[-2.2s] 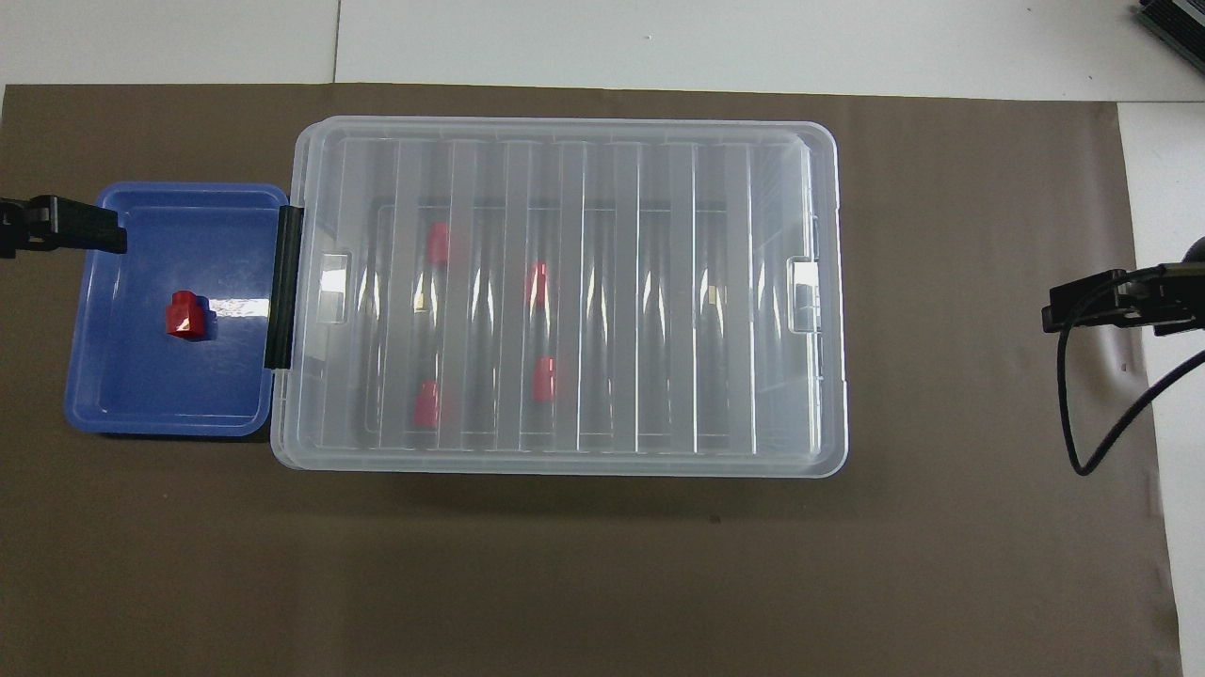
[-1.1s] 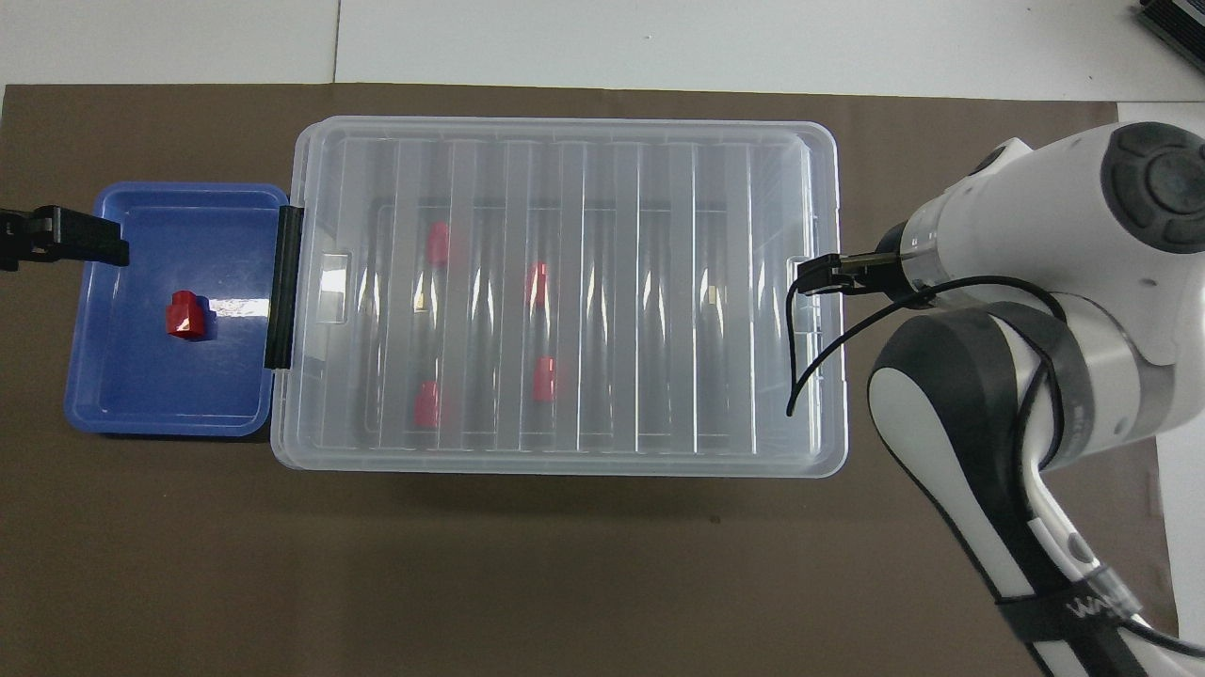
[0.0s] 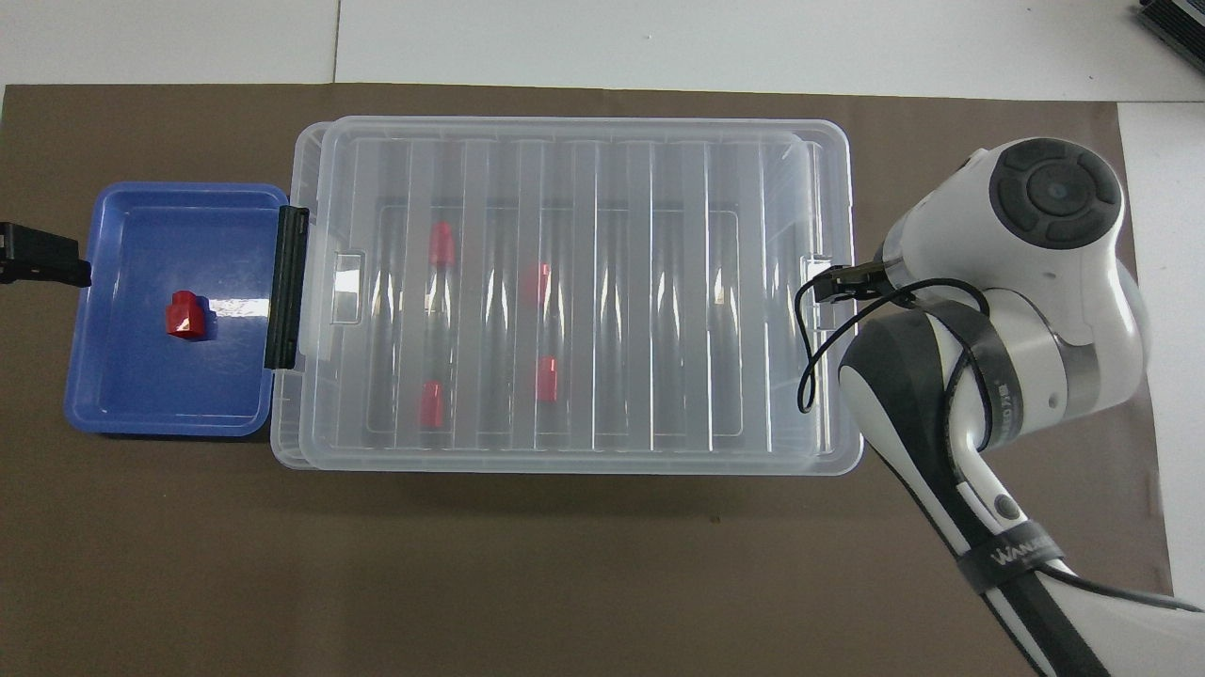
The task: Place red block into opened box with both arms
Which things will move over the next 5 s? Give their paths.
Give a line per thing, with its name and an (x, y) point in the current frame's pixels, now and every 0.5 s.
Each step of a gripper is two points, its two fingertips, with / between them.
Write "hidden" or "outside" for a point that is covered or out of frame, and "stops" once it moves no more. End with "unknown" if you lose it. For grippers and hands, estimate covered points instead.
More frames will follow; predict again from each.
clear plastic lid: (584, 293) (628, 293) (657, 293) (686, 293) (715, 293) (736, 293) stops
red block: (184, 316) (184, 316) (184, 316) (184, 316) (184, 316) (184, 316) (186, 313) (180, 306) (115, 262) (231, 248) (340, 263)
robot's left gripper: (70, 267)/outside (107, 265)/(14, 282) (159, 272)/(79, 284) (178, 301)/(107, 314) (200, 309)/(131, 321) (209, 309)/(147, 319) (195, 309)/(165, 314) (161, 282)/(134, 286) (106, 251)/(73, 257) (238, 232)/(206, 246) (354, 228)/(326, 242)
robot's right gripper: (923, 283)/(841, 291) (962, 276)/(878, 284) (996, 277)/(910, 283) (1028, 278)/(941, 280) (1057, 279)/(968, 280) (1085, 282)/(994, 280) (1096, 285)/(1004, 281) (1103, 278)/(1010, 270) (1154, 312)/(1052, 297) (1177, 339)/(1070, 323) (1174, 339)/(1068, 323)

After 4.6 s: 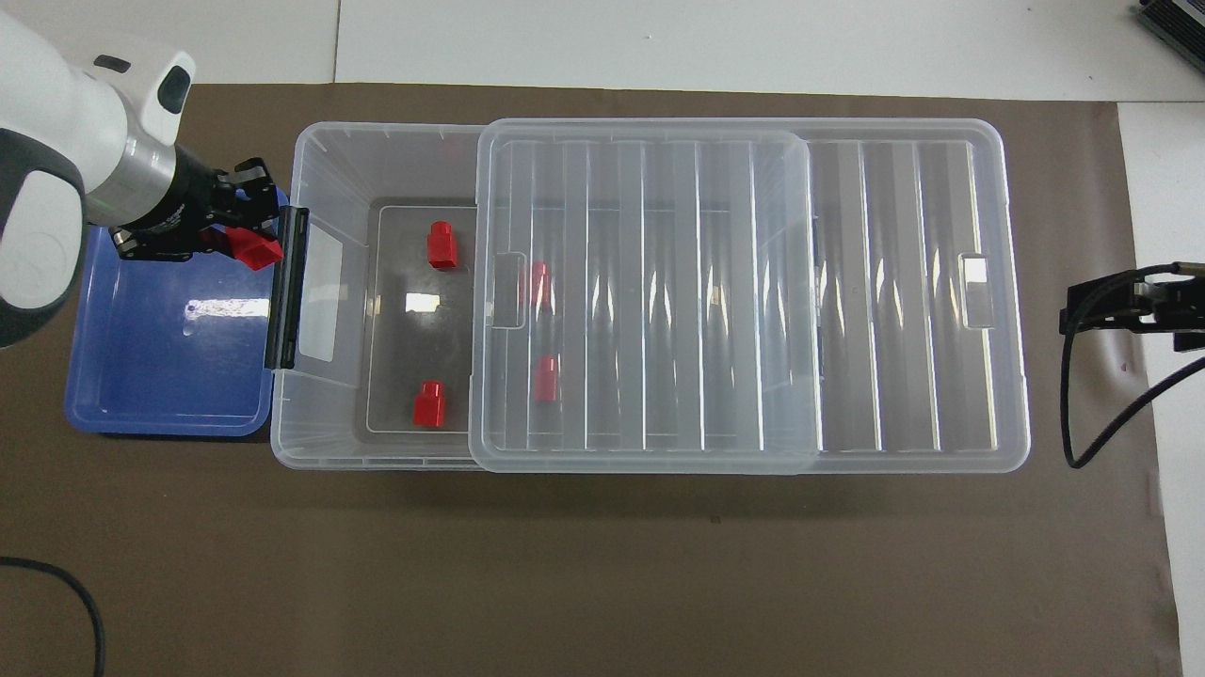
red block: (252, 244) (352, 265) (404, 292) (420, 310) (429, 318) stops
robot's left gripper: (258, 227)/(227, 242) (367, 235)/(340, 249) (415, 280)/(389, 289) (426, 302)/(401, 309) (433, 308)/(410, 315) (436, 312)/(413, 319) (452, 308)/(395, 325) (442, 303)/(375, 323) (410, 293)/(332, 326) (289, 279)/(191, 311) (49, 307)/outside
robot's right gripper: (1176, 339)/(1069, 323) (1175, 339)/(1068, 323) (1172, 337)/(1066, 321) (1162, 336)/(1056, 322) (1164, 336)/(1057, 322) (1158, 339)/(1052, 325) (1151, 339)/(1047, 325) (1152, 339)/(1047, 325) (1154, 340)/(1050, 326) (1166, 307)/(1069, 304) (1099, 272)/(1082, 274)

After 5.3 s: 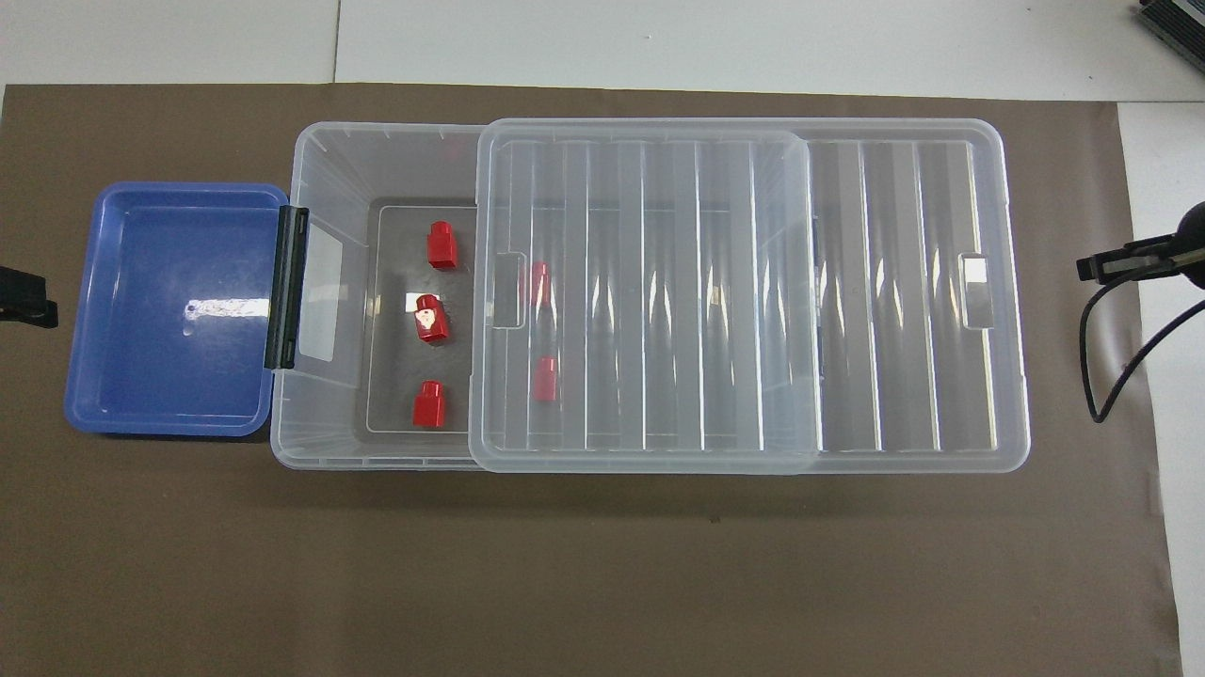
clear plastic lid: (746, 293) (745, 293) (714, 293) (642, 293) (621, 295) (582, 295) (563, 295) stops
robot's left gripper: (1, 315)/outside (1, 313)/outside (18, 314)/outside (15, 312)/outside (14, 311)/outside (30, 309)/outside (26, 310)/outside stops
robot's right gripper: (1058, 259)/(1058, 260) (1013, 257)/(1012, 257) (975, 255)/(974, 255) (908, 257)/(907, 257) (876, 263)/(875, 263) (855, 263)/(855, 263) (834, 270)/(834, 270) (854, 268)/(853, 268) (957, 270)/(924, 272) (1132, 331)/(1028, 322) (1146, 341)/(1040, 334)

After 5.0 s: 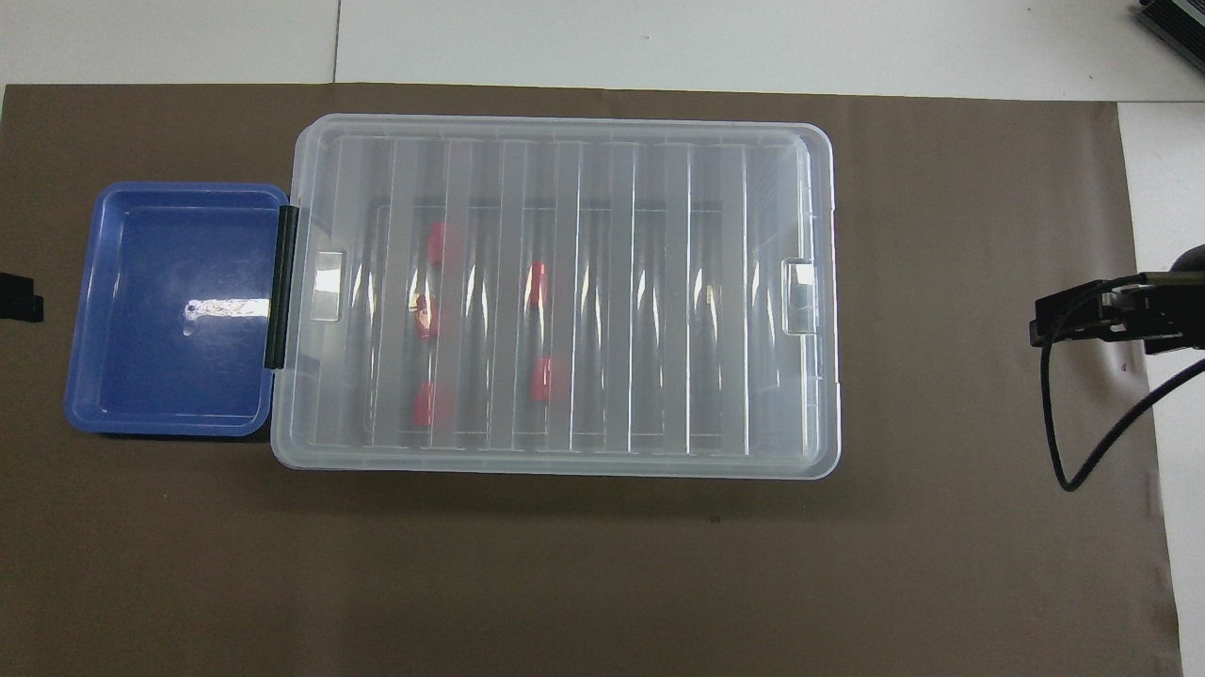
robot's left gripper: (20, 303)/outside (23, 302)/outside (23, 303)/outside (22, 302)/outside (22, 302)/outside (23, 303)/outside (23, 303)/outside (38, 304)/outside (65, 295)/outside (73, 307)/outside (74, 326)/outside

